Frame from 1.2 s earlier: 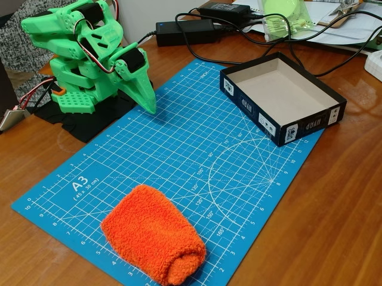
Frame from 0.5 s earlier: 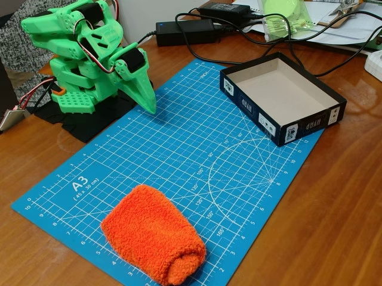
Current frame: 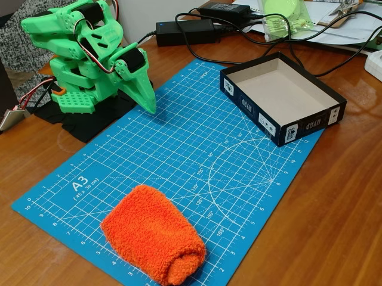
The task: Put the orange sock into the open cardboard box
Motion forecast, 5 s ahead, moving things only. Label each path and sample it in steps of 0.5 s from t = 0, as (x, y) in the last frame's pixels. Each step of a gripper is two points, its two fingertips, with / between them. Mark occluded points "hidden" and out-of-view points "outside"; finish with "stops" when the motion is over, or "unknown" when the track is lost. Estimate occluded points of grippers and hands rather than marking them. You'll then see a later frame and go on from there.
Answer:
orange sock: (154, 235) (154, 235) (154, 235) (154, 235) (154, 235) (154, 235) (154, 235) (143, 251) (162, 210) (231, 89) (267, 68)
gripper: (155, 110)/(155, 110) (155, 110)/(155, 110) (162, 110)/(162, 110) (132, 88)/(132, 88) (130, 155)/(128, 157) (93, 200)/(50, 215) (111, 202)/(112, 209) (104, 229)/(155, 219) (120, 255)/(124, 254) (232, 71)/(234, 69) (273, 72)/(275, 71)

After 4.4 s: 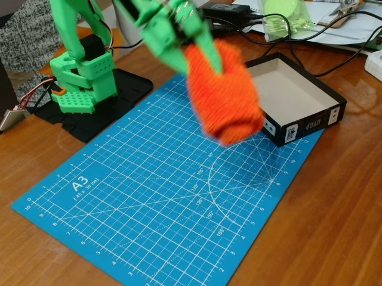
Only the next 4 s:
orange sock: (224, 93) (260, 72) (288, 63) (284, 89) (273, 88) stops
gripper: (219, 85)/(222, 83) (264, 80)/(266, 78) (281, 57)/(284, 54) (271, 61)/(303, 26) (207, 29)/outside (139, 90)/(148, 81) (150, 115)/(152, 114) stops

